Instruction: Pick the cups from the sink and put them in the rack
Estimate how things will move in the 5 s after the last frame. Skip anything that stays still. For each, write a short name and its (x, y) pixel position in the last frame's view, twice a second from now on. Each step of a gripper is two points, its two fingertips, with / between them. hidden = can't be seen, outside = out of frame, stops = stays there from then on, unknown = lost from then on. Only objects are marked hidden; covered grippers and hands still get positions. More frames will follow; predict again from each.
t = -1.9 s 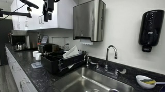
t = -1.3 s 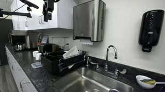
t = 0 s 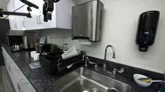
gripper: (49, 20)/(46, 22) (49, 20)/(46, 22) (49, 20)/(46, 22) (49, 20)/(46, 22) (49, 20)/(46, 22) (49, 20)/(46, 22) (49, 20)/(46, 22) (49, 20)/(46, 22) (50, 20)/(46, 22) (60, 34)/(54, 33) (67, 53)/(60, 49)

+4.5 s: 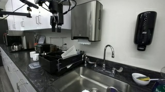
gripper: (59, 32)/(54, 32) (67, 52)/(60, 49) (67, 54)/(61, 50) (72, 67)/(64, 62) (73, 72)/(64, 67) (75, 73)/(65, 68) (78, 80)/(68, 75) (81, 85)/(71, 80) (81, 85)/(71, 81) (82, 86)/(71, 81) outside/(71, 88)

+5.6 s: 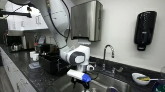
white cup: (85, 91) (85, 91) (85, 91) (86, 91) (86, 89) (85, 79) (77, 64) (68, 51) (64, 44) (65, 44) (62, 47)
gripper: outside/(74, 88) outside/(76, 90) outside outside outside (82, 77)/(82, 77) (73, 60)/(73, 60) (64, 47)/(64, 47) (62, 40)/(62, 40) (64, 42)/(63, 41) (60, 44)/(60, 44)

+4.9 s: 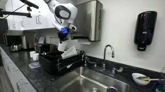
white cup: (62, 46) (61, 49) (60, 52) (60, 54) (59, 54) (56, 54) stops
gripper: (61, 43)/(61, 43) (59, 46)/(59, 46) (58, 51)/(58, 51) (60, 53)/(57, 52) (64, 52)/(58, 50) (65, 47)/(58, 45) (72, 45)/(64, 45) (83, 51)/(73, 51) (88, 69)/(77, 68) (89, 79)/(76, 76) (88, 80)/(76, 77)

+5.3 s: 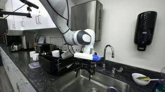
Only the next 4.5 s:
gripper: (89, 80)/(77, 78) (96, 89)/(84, 84) (103, 91)/(91, 85) outside/(95, 91) outside/(96, 91) outside/(98, 91) outside outside outside outside

